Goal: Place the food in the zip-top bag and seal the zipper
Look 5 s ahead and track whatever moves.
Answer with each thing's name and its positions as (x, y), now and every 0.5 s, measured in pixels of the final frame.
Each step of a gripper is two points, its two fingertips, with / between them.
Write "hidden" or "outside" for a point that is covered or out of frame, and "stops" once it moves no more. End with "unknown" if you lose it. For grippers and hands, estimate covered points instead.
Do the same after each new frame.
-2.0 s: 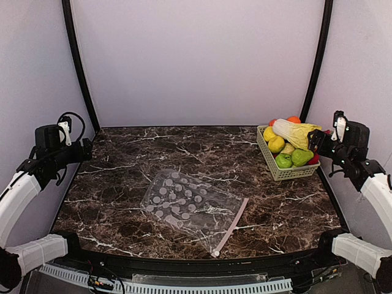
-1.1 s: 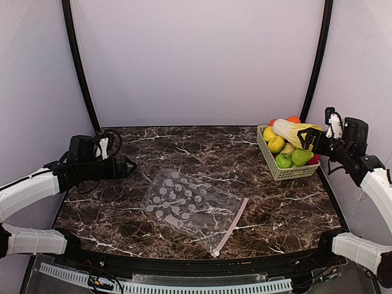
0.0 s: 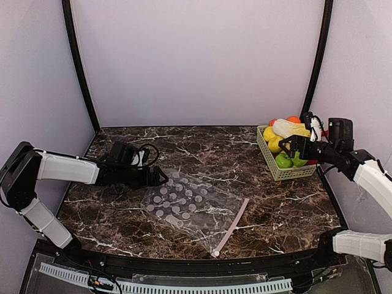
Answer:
clear dotted zip-top bag: (192, 208) (193, 208) (192, 206) (190, 201) (188, 195) (186, 186) (189, 180) (196, 160) (199, 138) (200, 127) (200, 125)
robot's left gripper: (150, 183)/(168, 180) (152, 185)/(165, 182) (158, 183)/(159, 183) (162, 163)/(162, 163) (163, 156)/(164, 156) (162, 145)/(162, 145) (157, 139)/(162, 142) (142, 164)/(157, 163) (147, 166)/(157, 165) (163, 174)/(167, 170) (168, 175)/(170, 172)
robot's right gripper: (280, 143)/(296, 145) (280, 143)/(296, 145) (278, 142)/(295, 144) (252, 159)/(265, 157) (227, 171)/(233, 164) (216, 183)/(220, 176) (216, 175)/(216, 175) (218, 156)/(218, 156) (220, 134)/(220, 134) (221, 124)/(221, 124) (221, 122)/(221, 122)

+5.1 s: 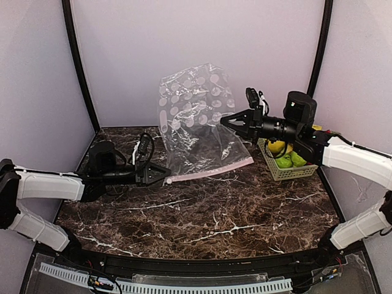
clear dotted zip-top bag: (200, 125) (205, 132) (195, 146) (181, 163) (179, 162) (176, 161) (174, 167) (175, 164) (182, 176) (181, 183) (179, 185)
robot's left gripper: (169, 174)/(170, 172) (169, 172)/(169, 172) (167, 171)/(167, 170) (167, 164)/(167, 164) (166, 165)/(166, 164) (166, 165)/(166, 164) (156, 166)/(163, 158) (140, 130)/(149, 133) (172, 141)/(175, 155) (189, 150)/(190, 158) (192, 154)/(193, 155)
robot's right gripper: (221, 121)/(221, 122) (223, 127)/(225, 132) (234, 134)/(247, 142) (204, 164)/(215, 156) (178, 184)/(186, 170) (171, 177)/(177, 168) (175, 171)/(175, 171) (194, 151)/(194, 151) (196, 165)/(196, 165) (197, 169)/(197, 169) (197, 170)/(197, 170)

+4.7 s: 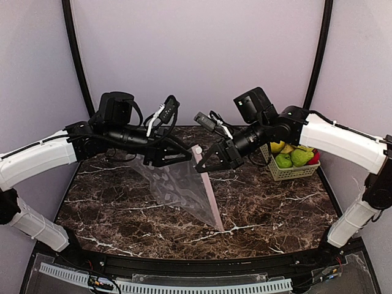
clear dotted zip-top bag: (180, 184) (179, 186) (180, 187) (181, 188) (180, 187) (179, 186) (176, 184) (172, 181) (167, 178) (161, 175) (154, 170)
robot's left gripper: (190, 151)/(191, 157) (193, 153)/(193, 153) (192, 153)/(192, 154) (193, 151)/(193, 151) (193, 152)/(193, 153) (192, 150)/(193, 150) (192, 151)/(192, 151) (184, 145)/(184, 145) (173, 136)/(173, 136) (164, 131)/(164, 131) (153, 123)/(153, 123)
robot's right gripper: (197, 170)/(197, 170) (197, 170)/(198, 167) (211, 143)/(212, 137) (200, 148)/(202, 144) (197, 150)/(198, 148) (197, 149)/(198, 148) (197, 151)/(198, 150) (196, 154)/(196, 153) (194, 157)/(195, 156) (194, 160)/(195, 159) (197, 167)/(198, 166)

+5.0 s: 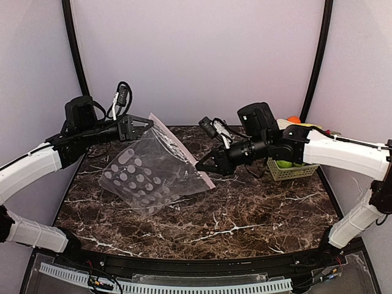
clear dotted zip-top bag: (154, 169) (146, 163) (143, 161) (156, 174) (163, 181) (163, 181) (163, 181) (163, 181) (163, 181) (168, 177) (181, 172)
robot's left gripper: (152, 122)/(152, 122) (143, 115)/(143, 115) (140, 116)/(140, 116) (160, 139)/(160, 139) (168, 148)/(168, 148) (168, 148)/(168, 148) (168, 148)/(168, 148) (168, 148)/(168, 148) (168, 148)/(168, 148) (168, 142)/(169, 146) (156, 121)/(163, 125)
robot's right gripper: (197, 168)/(198, 167) (200, 174)/(201, 173) (201, 176)/(203, 174) (198, 159)/(204, 153) (182, 165)/(186, 161) (182, 160)/(184, 158) (182, 156)/(184, 154) (183, 157)/(185, 155) (181, 162)/(181, 162) (183, 159)/(183, 159) (224, 144)/(224, 144)

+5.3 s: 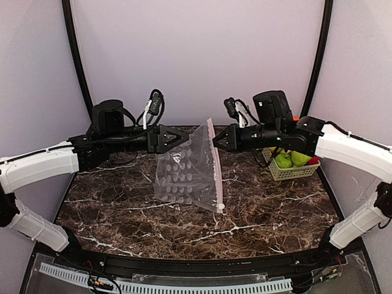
clear dotted zip-top bag: (192, 169) (182, 173) (181, 172) (183, 171) (186, 171) (188, 171) (190, 167) (191, 165) (192, 163) (190, 160) (182, 156)
robot's left gripper: (181, 136)/(188, 137) (195, 151)/(203, 151) (197, 150)/(203, 150) (190, 157)/(194, 157) (199, 163)/(205, 164) (206, 165)/(208, 166) (191, 154)/(192, 154) (200, 156)/(200, 156) (201, 154)/(202, 154) (180, 149)/(180, 149) (180, 145)/(181, 145)
robot's right gripper: (212, 143)/(212, 143) (197, 146)/(198, 146) (199, 144)/(199, 144) (203, 145)/(204, 145) (205, 145)/(205, 145) (209, 148)/(209, 149) (224, 155)/(225, 155) (211, 159)/(228, 160) (208, 171)/(231, 171) (220, 172)/(242, 173) (208, 156)/(230, 154)

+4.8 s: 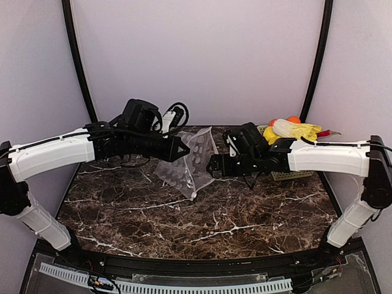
clear dotted zip-top bag: (187, 162) (175, 148) (153, 134) (162, 141) (164, 144) (166, 146) (167, 147) (167, 147) (171, 151) (174, 160) (174, 162)
yellow-white napa cabbage: (296, 132) (296, 132) (296, 132) (296, 132) (296, 132) (296, 133) (296, 134) (303, 128) (274, 119) (218, 134) (205, 146)
robot's left gripper: (187, 150)/(188, 150) (169, 141)/(170, 141) (144, 127)/(144, 127) (148, 138)/(149, 138) (151, 141)/(152, 141) (153, 143)/(153, 143) (153, 144)/(153, 144) (153, 145)/(153, 145) (159, 146)/(159, 146) (177, 158)/(178, 158) (178, 156)/(178, 156)
robot's right gripper: (208, 168)/(231, 168) (226, 145)/(248, 143) (281, 128)/(303, 135) (300, 133)/(319, 143) (296, 133)/(311, 141) (296, 135)/(306, 140) (300, 135)/(301, 136) (305, 127)/(306, 128) (281, 119)/(282, 119) (228, 138)/(228, 137) (213, 153)/(214, 153)

